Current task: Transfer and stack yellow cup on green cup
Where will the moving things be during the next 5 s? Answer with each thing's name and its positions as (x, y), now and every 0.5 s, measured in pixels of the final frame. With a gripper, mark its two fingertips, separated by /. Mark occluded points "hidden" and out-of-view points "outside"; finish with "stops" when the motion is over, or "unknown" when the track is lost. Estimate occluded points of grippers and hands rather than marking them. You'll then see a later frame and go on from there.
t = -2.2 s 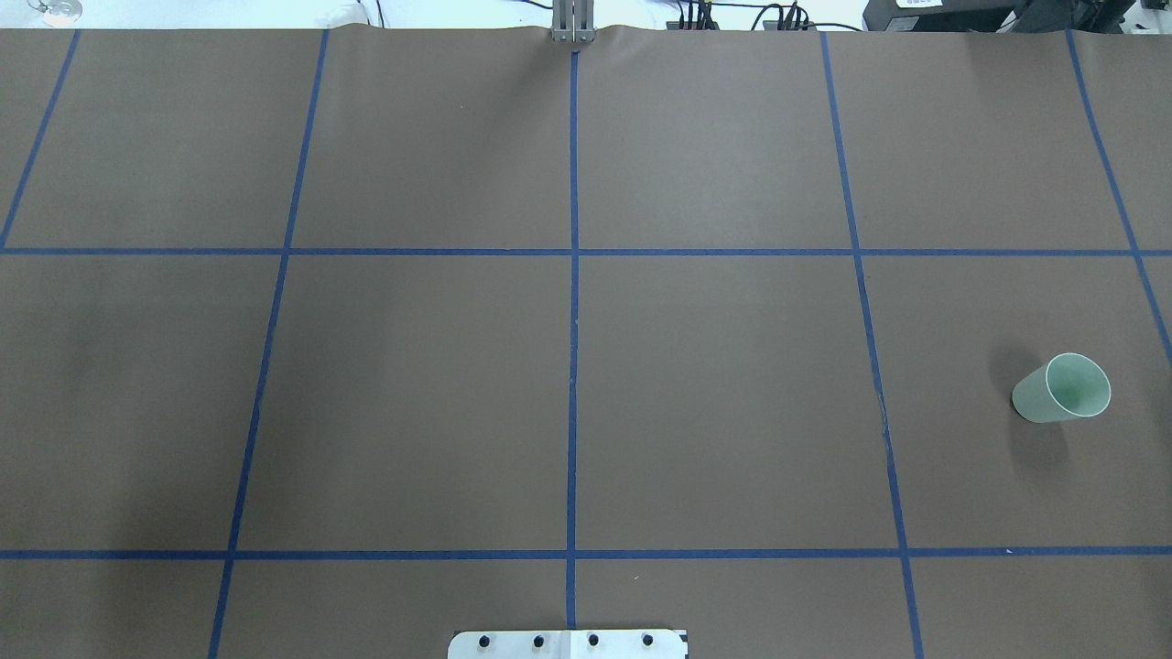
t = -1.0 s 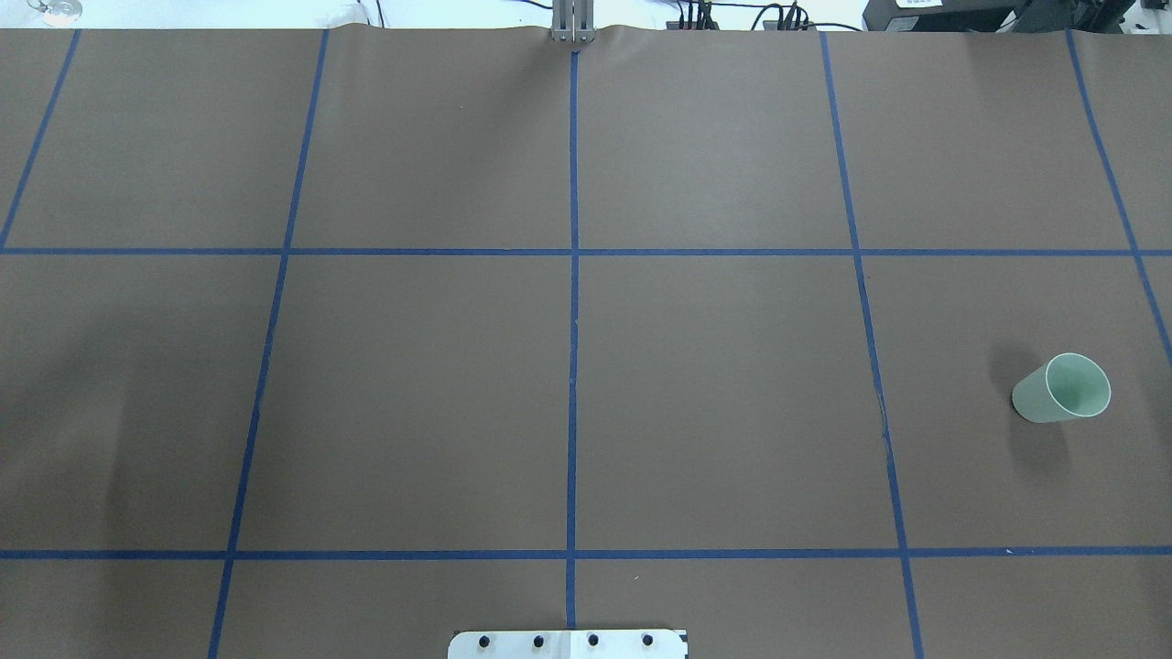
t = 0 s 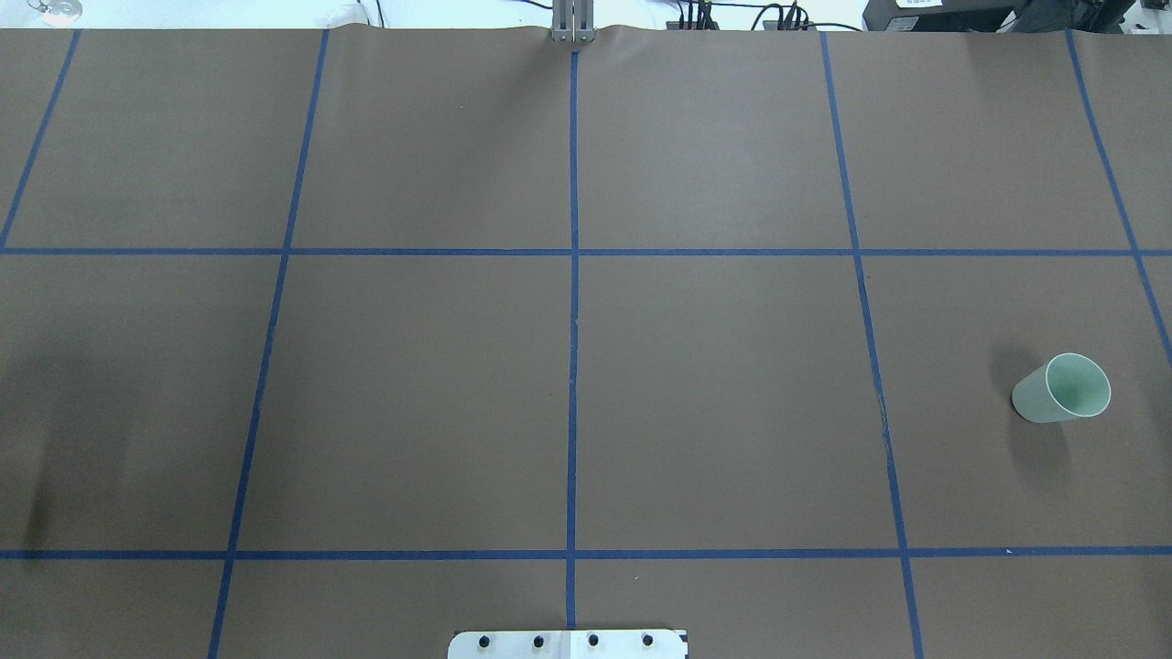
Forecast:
robot's left gripper: outside outside outside outside outside outside outside outside outside outside outside/(11, 44)

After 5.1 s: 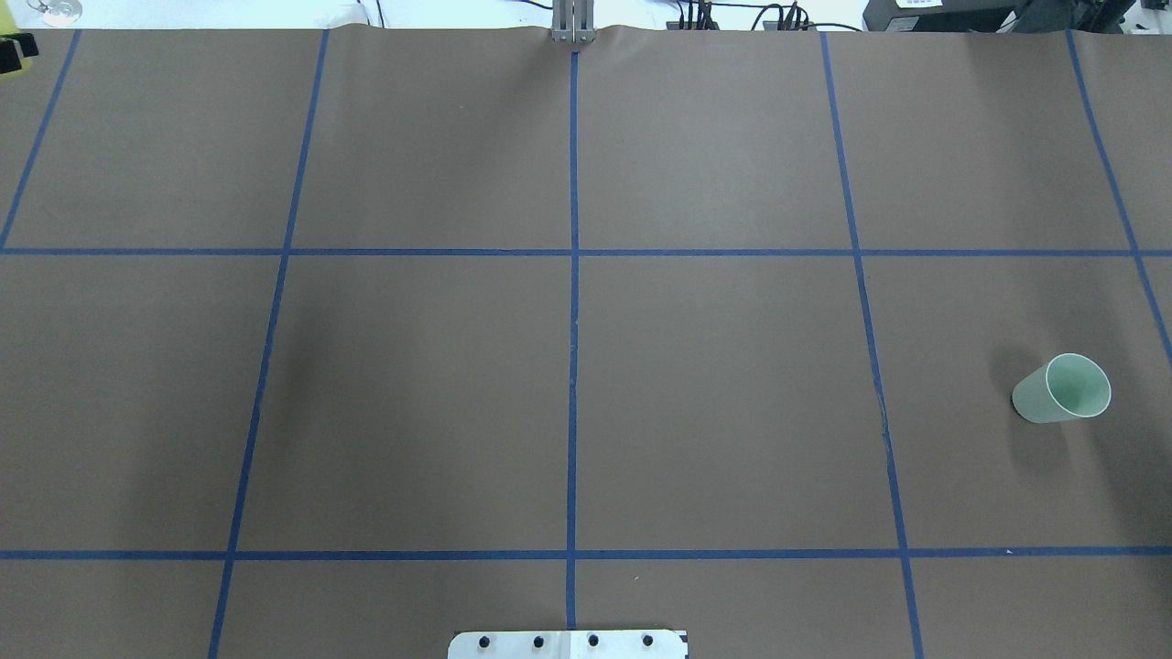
yellow cup: (4, 40) (164, 91) (325, 142) (435, 168) (480, 183) (494, 208) (498, 224) (501, 235) (506, 242) (511, 248) (512, 251)
robot's left gripper: outside/(39, 47) (225, 86)/(259, 114) (380, 157)/(404, 199) (450, 163)/(471, 209) (491, 177)/(512, 228) (504, 198)/(524, 250) (509, 215)/(529, 267) (512, 222)/(531, 275) (515, 230)/(533, 283) stops
robot's right gripper: outside (1170, 172)/outside (982, 115)/(1036, 102) (792, 107)/(860, 110) (652, 143)/(734, 147) (554, 165)/(643, 174) (509, 179)/(598, 185) (482, 218)/(562, 218) (516, 230)/(587, 228) (518, 239)/(579, 235) (510, 257)/(567, 251)

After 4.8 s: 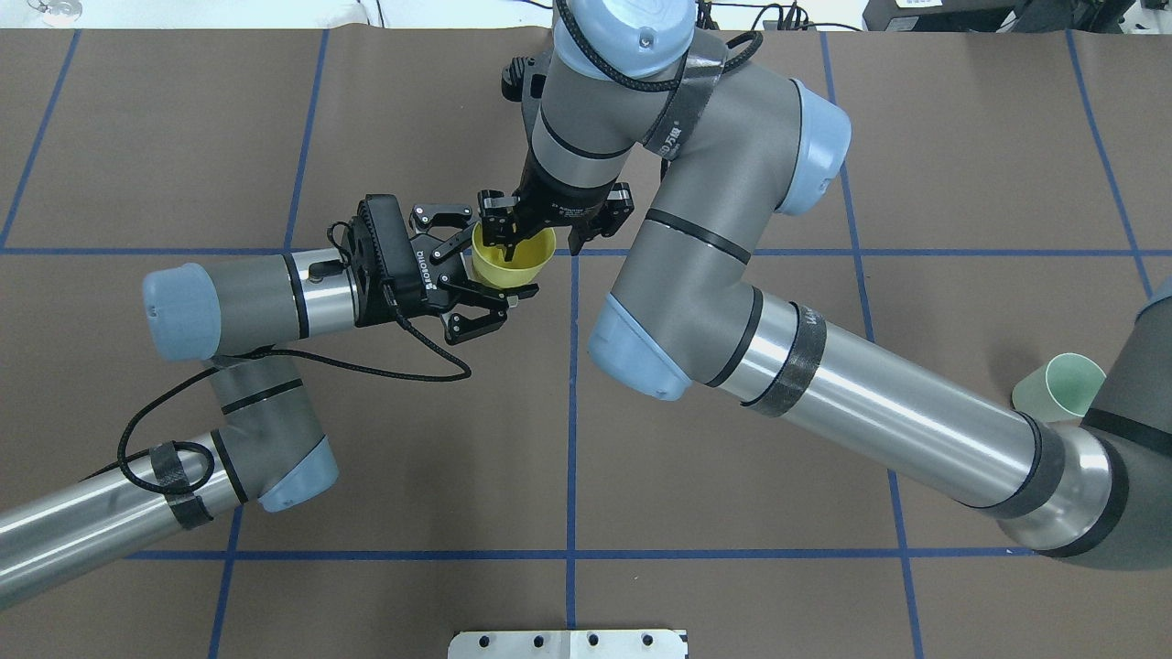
yellow cup: (513, 251) (510, 252) (510, 255) (511, 259) (504, 258) (510, 246) (550, 198) (666, 96) (777, 57) (876, 66) (974, 125)
robot's left gripper: (519, 235)/(537, 289) (519, 238)/(537, 292) (519, 242)/(537, 295) (520, 244)/(537, 297) (520, 245)/(538, 300) (511, 242)/(533, 315) (505, 240)/(529, 311) (472, 224)/(502, 286) (349, 170)/(386, 222) (115, 141)/(169, 180) outside
robot's right gripper: (510, 252)/(570, 247) (524, 265)/(567, 259) (524, 269)/(564, 265) (517, 266)/(554, 263) (528, 261)/(537, 260) (532, 255)/(536, 255) (568, 201)/(572, 202) (690, 98)/(694, 99) (817, 55)/(821, 55) (900, 68)/(904, 69) (996, 127)/(1000, 127)

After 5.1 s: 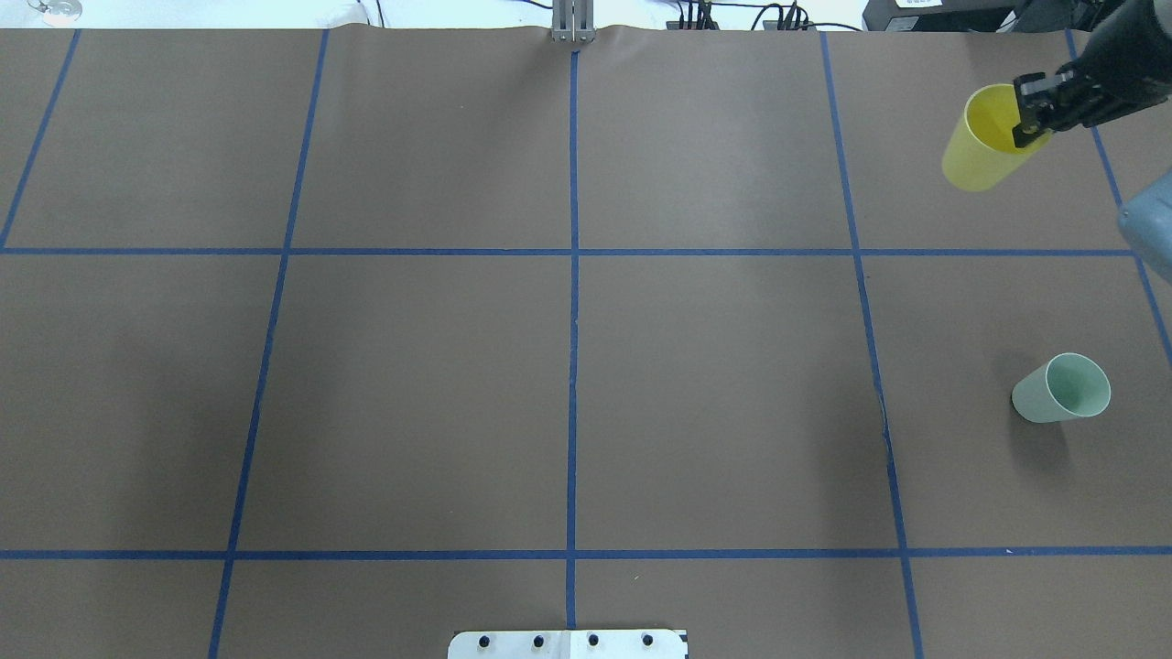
yellow cup: (994, 137) (1089, 233) (1130, 315) (1101, 342) (1107, 365) (1106, 372) (1078, 384) stops
robot's right gripper: (1017, 141)/(1021, 140) (1115, 236)/(1119, 235) (1158, 313)/(1161, 313) (1122, 341)/(1125, 341) (1128, 368)/(1131, 367) (1128, 373)/(1131, 373) (1118, 374)/(1126, 373) (1091, 362)/(1142, 356) outside outside outside

